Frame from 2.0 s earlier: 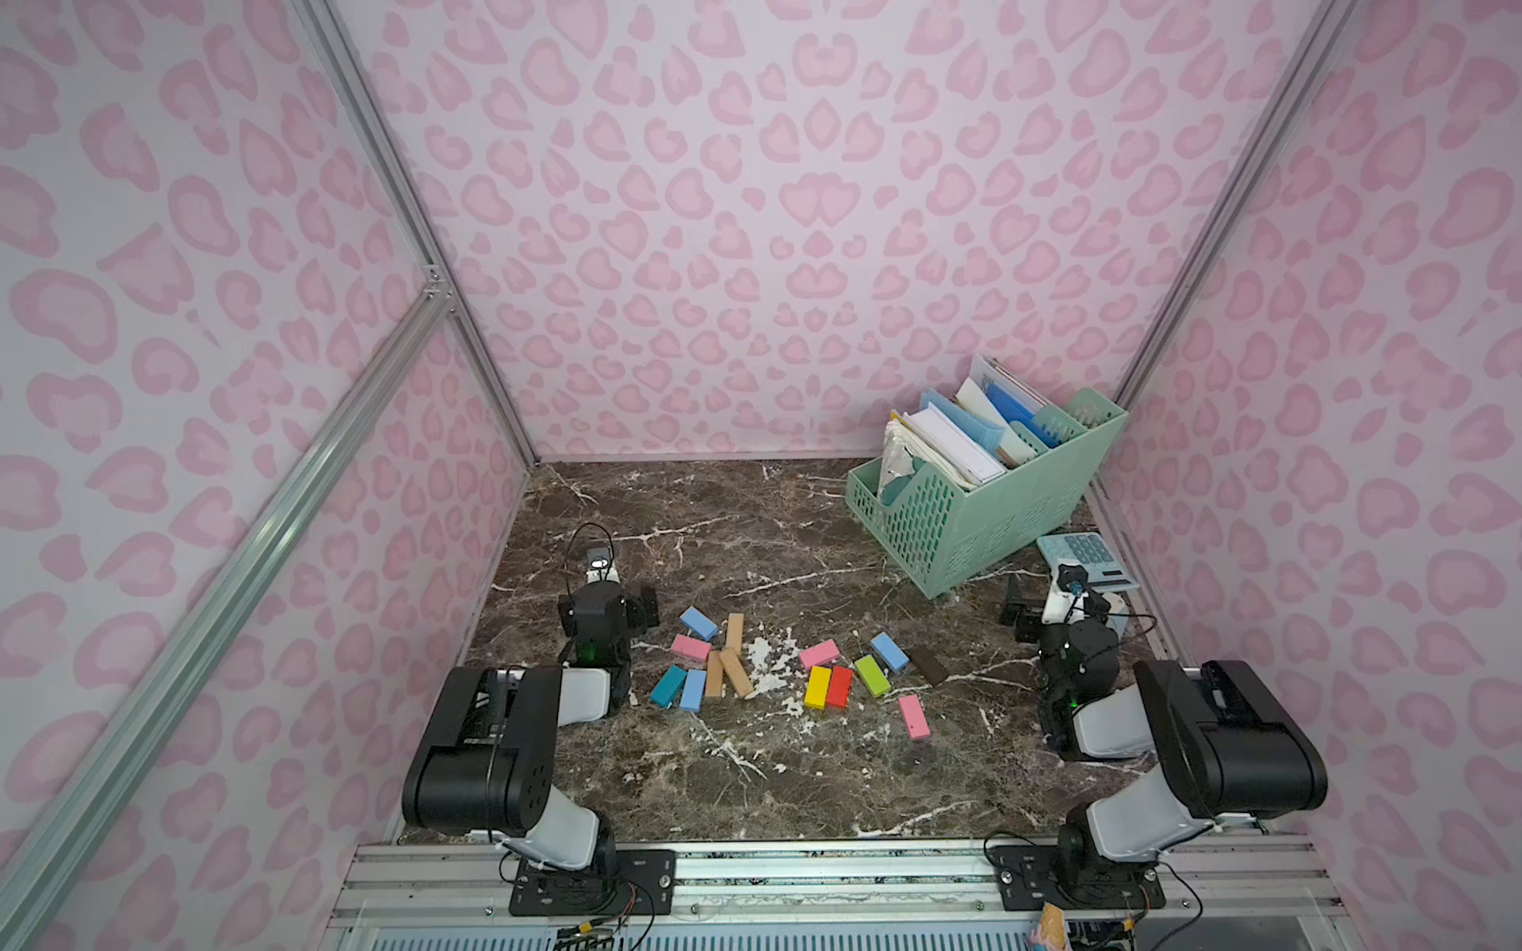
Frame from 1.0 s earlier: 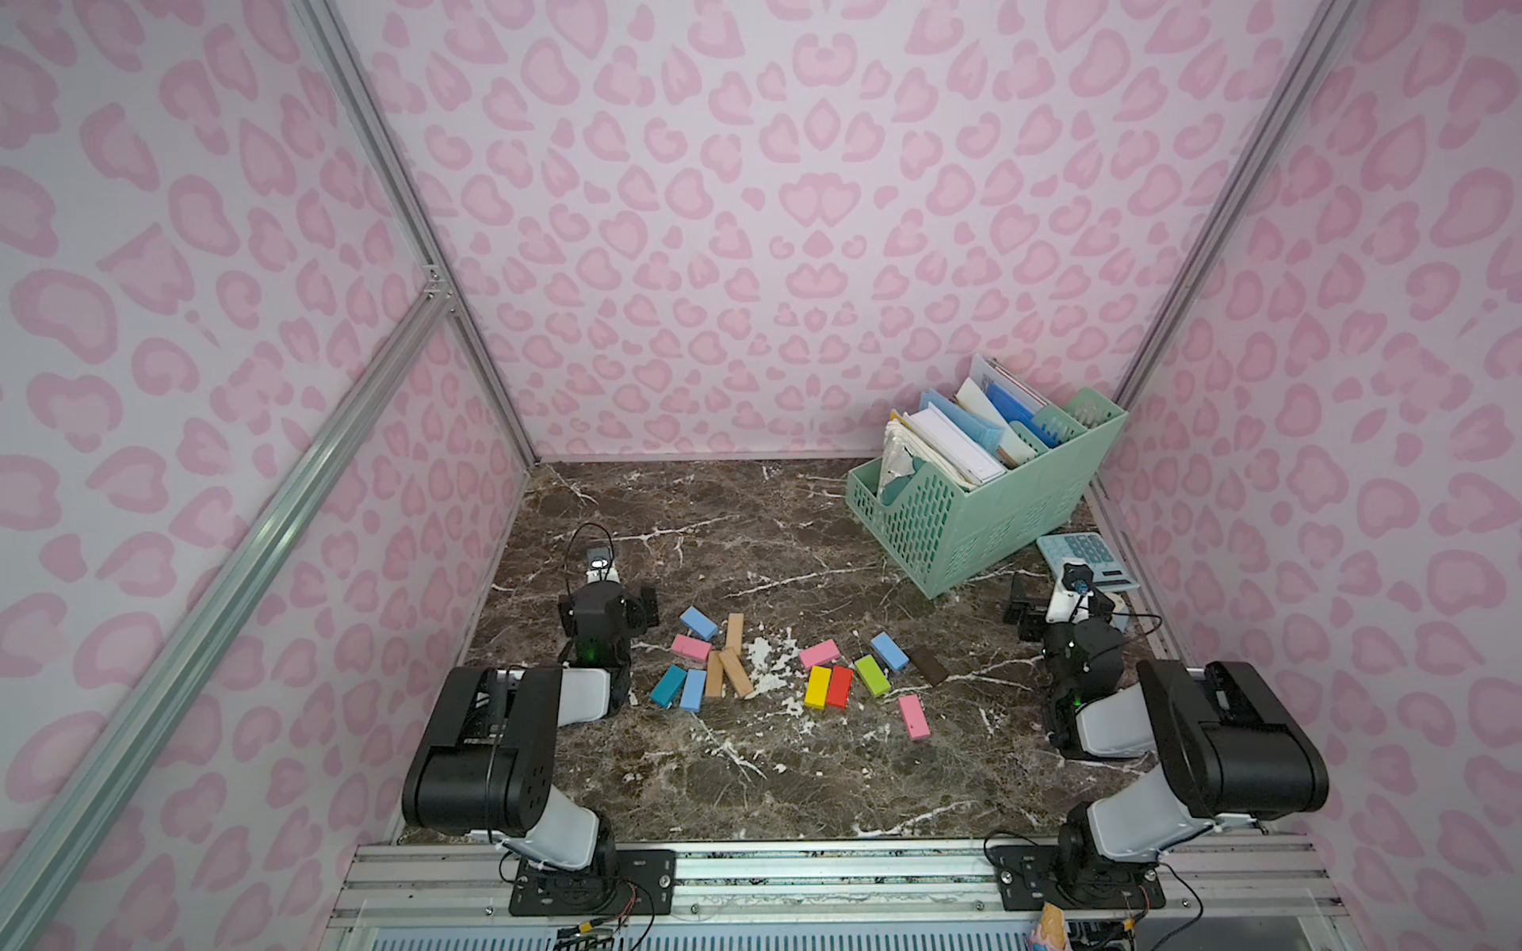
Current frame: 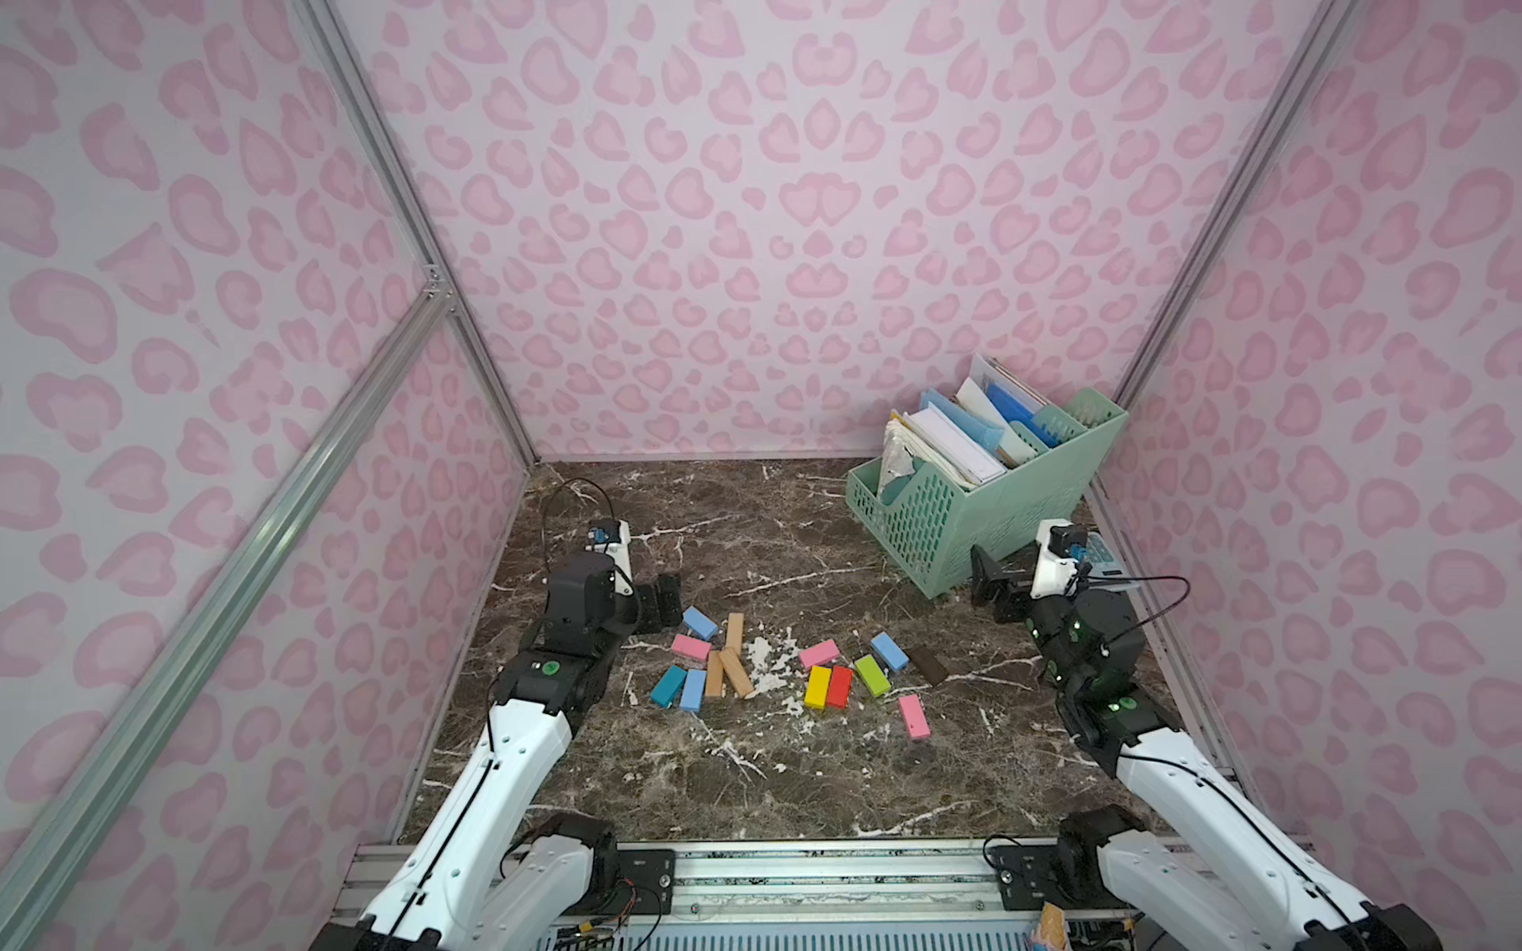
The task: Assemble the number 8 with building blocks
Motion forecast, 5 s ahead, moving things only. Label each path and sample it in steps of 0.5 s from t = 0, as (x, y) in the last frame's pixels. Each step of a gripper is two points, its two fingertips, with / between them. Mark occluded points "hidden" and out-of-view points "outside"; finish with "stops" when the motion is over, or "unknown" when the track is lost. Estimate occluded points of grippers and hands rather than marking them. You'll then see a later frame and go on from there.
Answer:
pink block: (818, 654) (818, 654) (818, 654) hidden hidden hidden hidden hidden hidden hidden (835, 606)
robot's left gripper: (620, 581)/(678, 577) (648, 622)/(705, 615) (640, 616)/(702, 610) (647, 625)/(708, 633) stops
robot's right gripper: (973, 548)/(1037, 544) (874, 639)/(927, 620) (784, 654)/(836, 625) (792, 662)/(838, 636) (794, 665)/(834, 642) (800, 663)/(831, 646) (815, 630)/(848, 622) (816, 609)/(851, 604) (807, 585)/(857, 580) (834, 634)/(885, 631) (789, 680)/(834, 678)

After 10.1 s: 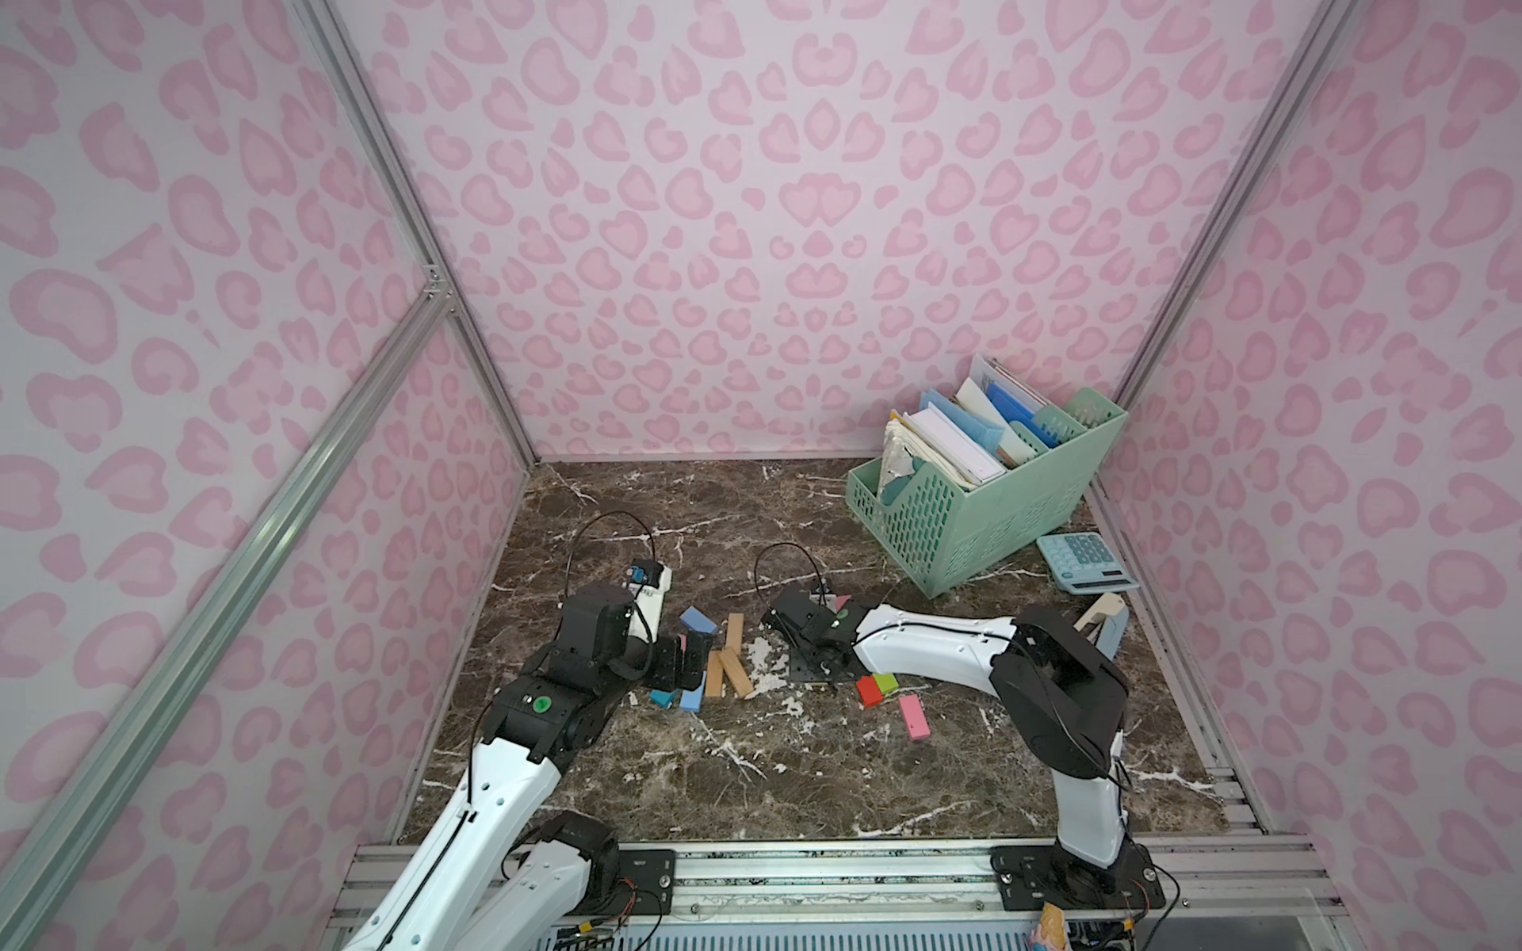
robot's right gripper: (807, 662)/(826, 661) (804, 642)/(822, 641) (809, 636)/(828, 635) (808, 628)/(826, 627) (806, 628)/(830, 626) (798, 603)/(841, 605) (801, 610)/(848, 616) (801, 614)/(848, 620) (800, 609)/(846, 615) (804, 590)/(851, 596) (885, 633)/(923, 630)

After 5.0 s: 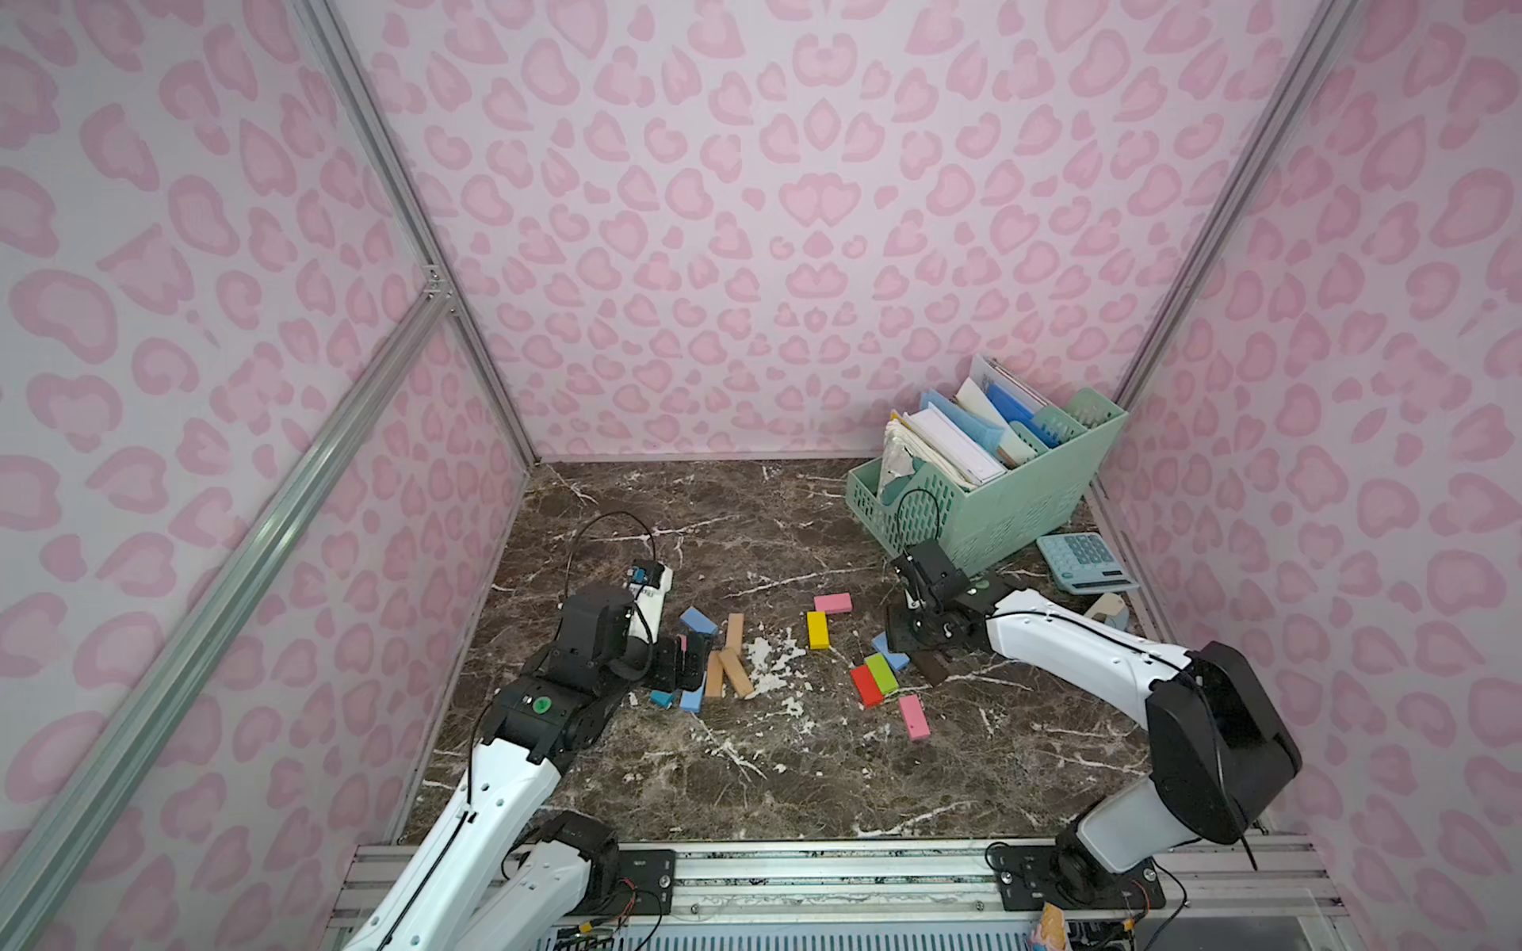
light blue block: (889, 651) (889, 651) hidden hidden hidden hidden hidden (856, 628) stops
robot's right gripper: (885, 633)/(923, 630) (888, 639)/(916, 628) (882, 652)/(905, 639) (891, 653)/(907, 645) (863, 629)/(880, 624) (849, 635)/(866, 631) (847, 630)/(865, 626) (842, 626)/(868, 620) (845, 611)/(885, 607) (911, 662)/(951, 664) (919, 650)/(970, 674)

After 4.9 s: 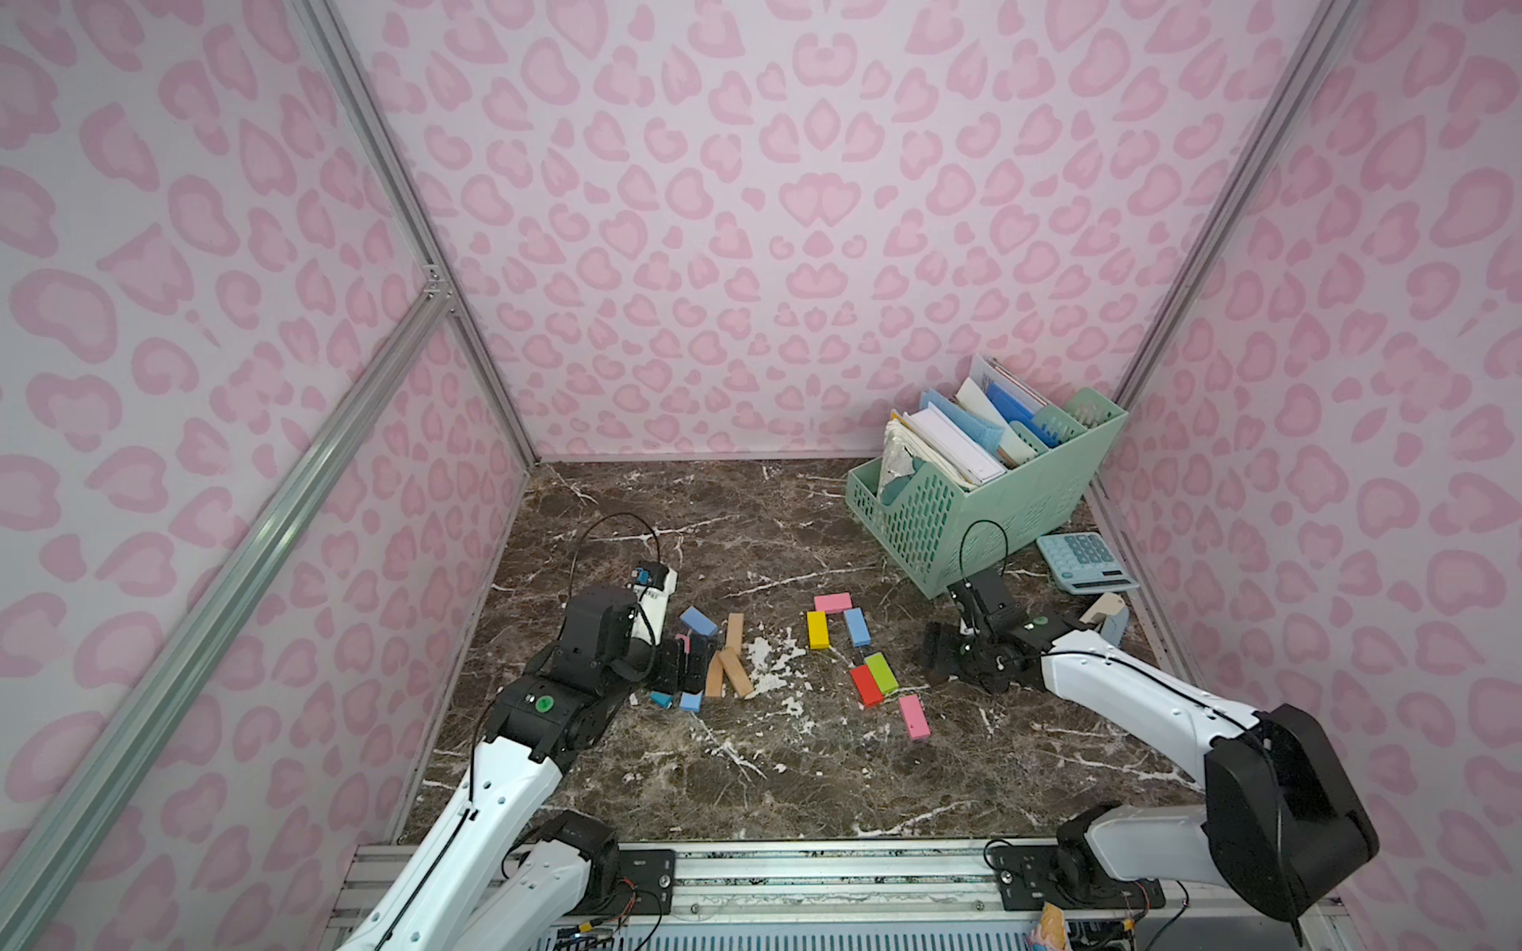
robot's right gripper: (919, 654)/(968, 669) (925, 644)/(968, 682) (914, 648)/(949, 682) (913, 651)/(945, 681) (911, 649)/(947, 671) (910, 646)/(950, 664) (909, 648)/(955, 670) (914, 652)/(952, 672) (903, 647)/(943, 660) (843, 631)/(882, 623) (821, 662)/(858, 645)

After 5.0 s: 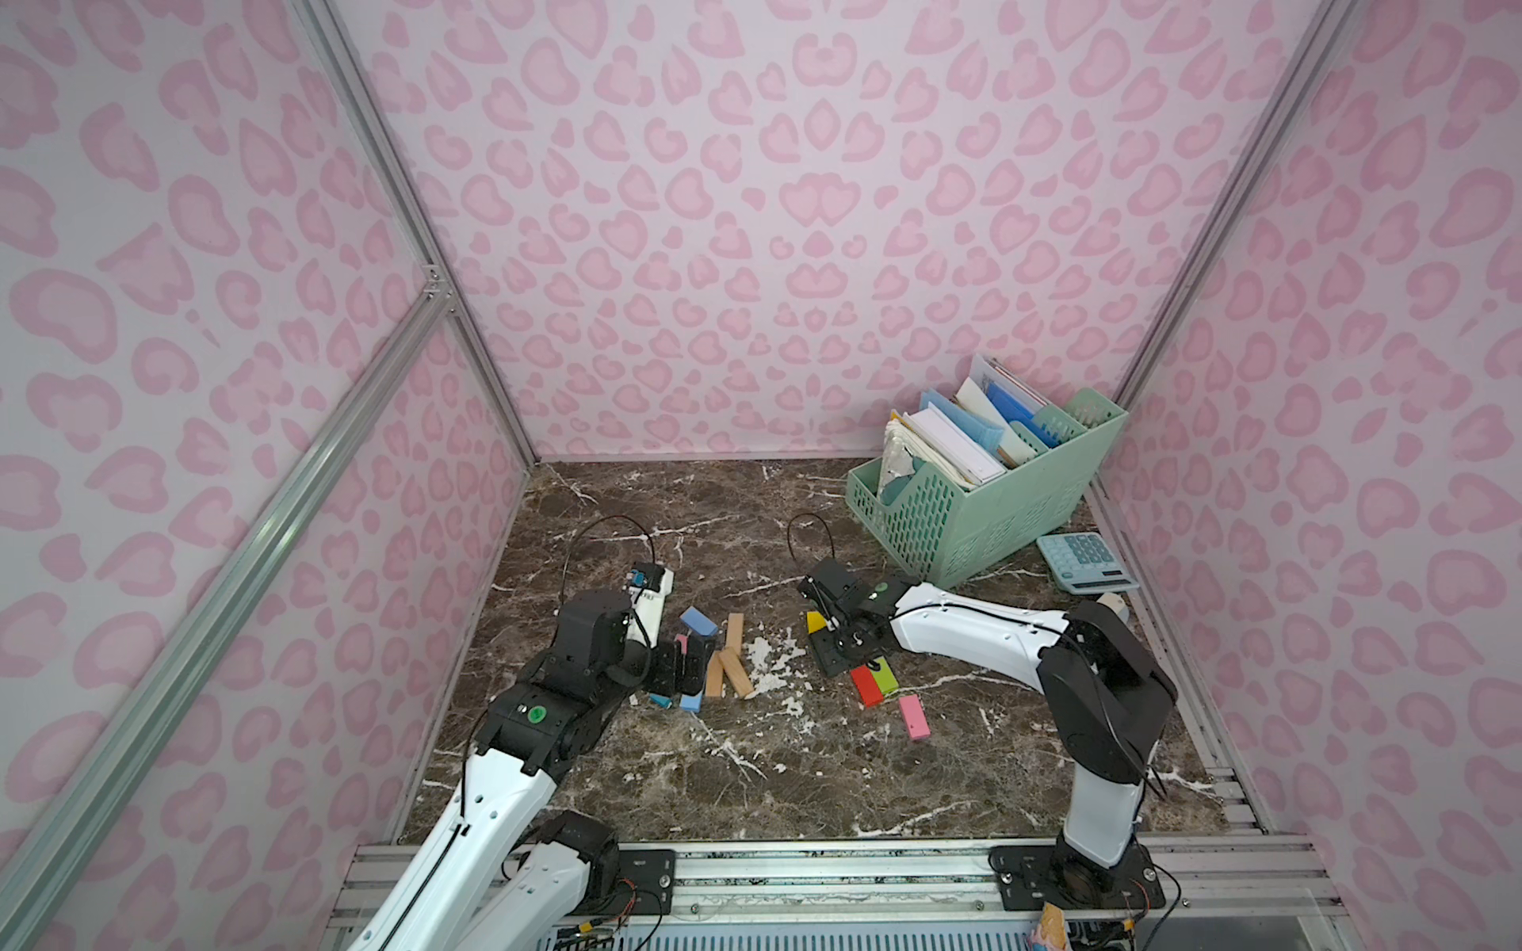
robot's right gripper: (821, 660)/(857, 644) (829, 672)/(864, 654) (839, 686)/(876, 669) (821, 671)/(857, 657) (824, 665)/(861, 651) (818, 661)/(865, 645) (844, 668)/(897, 651) (852, 667)/(904, 649) (847, 658)/(900, 641) (869, 673)/(916, 661) (876, 698)/(916, 691)

